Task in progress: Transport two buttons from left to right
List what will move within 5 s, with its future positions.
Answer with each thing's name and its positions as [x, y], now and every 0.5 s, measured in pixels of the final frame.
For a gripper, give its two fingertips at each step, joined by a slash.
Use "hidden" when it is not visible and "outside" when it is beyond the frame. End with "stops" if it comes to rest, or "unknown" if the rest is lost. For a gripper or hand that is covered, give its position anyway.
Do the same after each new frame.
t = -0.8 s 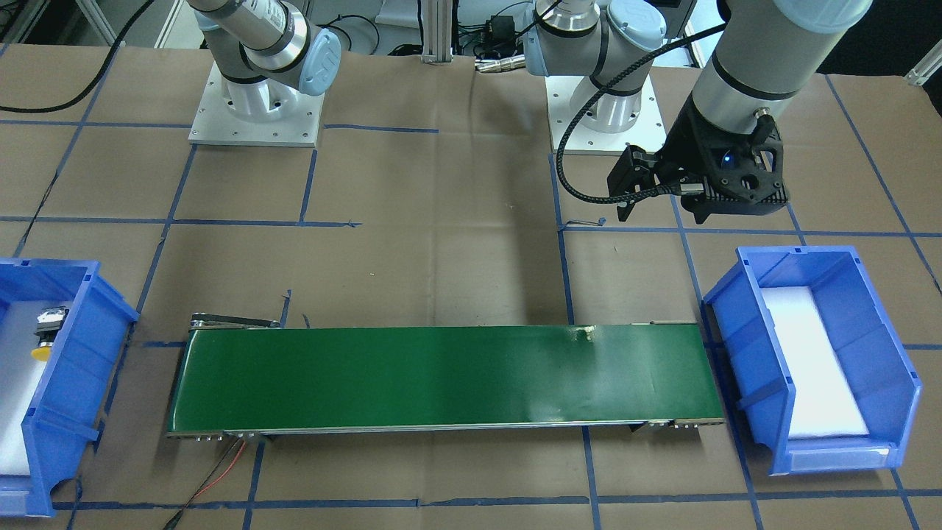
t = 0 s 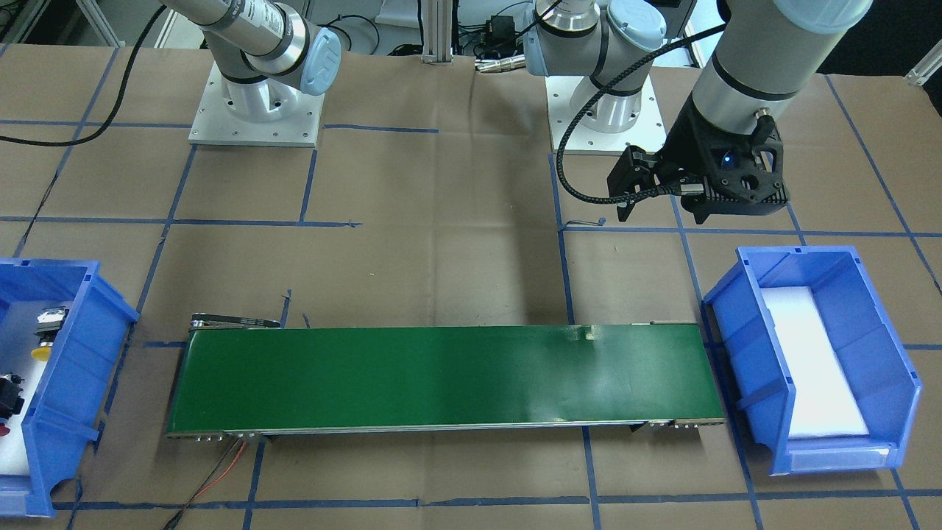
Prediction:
robot's right gripper: [15, 409]/outside [32, 407]/[4, 408] [34, 414]/outside [23, 409]/outside outside [90, 315]/[4, 316] [238, 252]/[163, 246] [267, 204]/[193, 198] stops

